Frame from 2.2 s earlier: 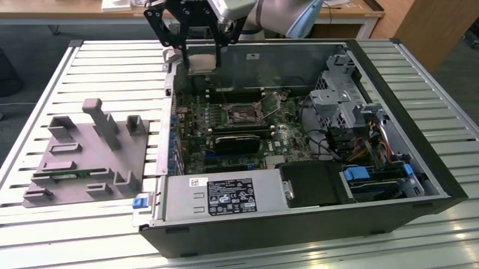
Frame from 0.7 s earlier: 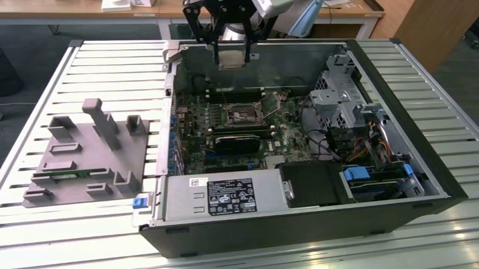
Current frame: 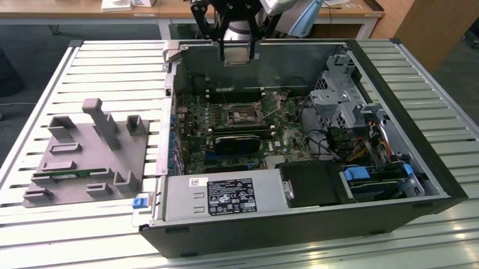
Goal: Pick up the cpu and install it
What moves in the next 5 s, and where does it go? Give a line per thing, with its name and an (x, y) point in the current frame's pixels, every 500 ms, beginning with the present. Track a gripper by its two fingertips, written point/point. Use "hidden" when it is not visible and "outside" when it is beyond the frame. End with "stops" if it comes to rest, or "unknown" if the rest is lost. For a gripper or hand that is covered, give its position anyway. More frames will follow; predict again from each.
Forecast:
silver square CPU: (237, 56) (239, 54) (243, 53) (246, 52) (250, 51) (256, 51) (260, 50) stops
gripper: (248, 72)/(224, 74) (251, 70)/(228, 72) (254, 69)/(231, 70) (256, 66)/(234, 68) (260, 64)/(238, 66) (267, 64)/(245, 66) (270, 64)/(248, 66) stops

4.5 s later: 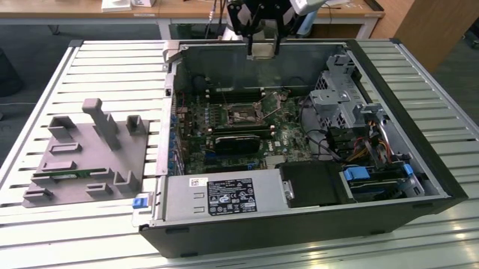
silver square CPU: (263, 51) (263, 51) (261, 52) (257, 53) (252, 54) (248, 55) (245, 56) (245, 57) stops
gripper: (272, 65)/(250, 66) (272, 66)/(250, 66) (271, 67)/(249, 66) (264, 68)/(242, 66) (257, 69)/(235, 67) (257, 70)/(235, 67) (257, 72)/(235, 68) (257, 73)/(236, 68) (257, 75)/(237, 69) stops

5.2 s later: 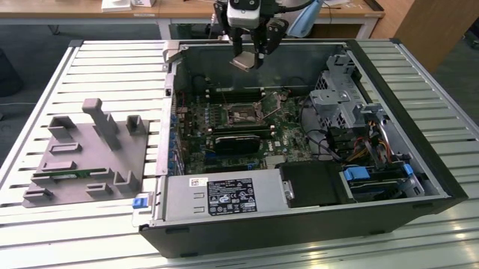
gripper: (256, 79)/(239, 70) (256, 81)/(240, 71) (256, 82)/(241, 72) (255, 84)/(241, 72) (254, 85)/(242, 73) (254, 86)/(243, 73) (253, 87)/(244, 74) (252, 88)/(245, 75) (251, 89)/(245, 75) stops

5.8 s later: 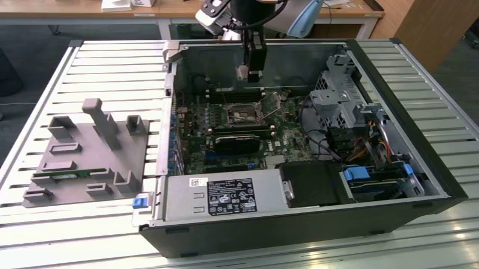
silver square CPU: (248, 72) (248, 74) (249, 77) (249, 81) (248, 84) (248, 87) (248, 90) (248, 92) (247, 95) (247, 97) (247, 99)
gripper: (253, 93)/(249, 79) (253, 95)/(249, 81) (253, 97)/(248, 84) (252, 100)/(248, 87) (252, 103)/(248, 90) (252, 106)/(248, 92) (252, 109)/(248, 95) (252, 111)/(248, 98) (251, 114)/(248, 101) (251, 116)/(247, 103) (250, 118)/(247, 105)

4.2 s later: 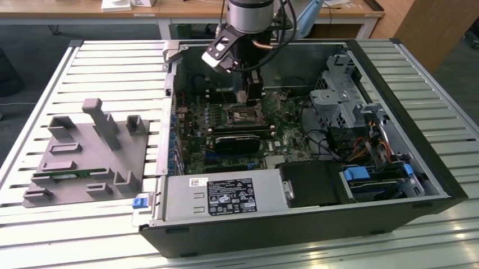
silver square CPU: (247, 96) (247, 98) (247, 100) (246, 102) (246, 103) (246, 105) (246, 106) (245, 108) stops
gripper: (251, 115)/(247, 102) (251, 117)/(247, 104) (250, 119)/(247, 106) (250, 120)/(246, 107) (250, 122)/(246, 109) (249, 124)/(246, 111) (249, 125)/(246, 112) (249, 125)/(245, 113) stops

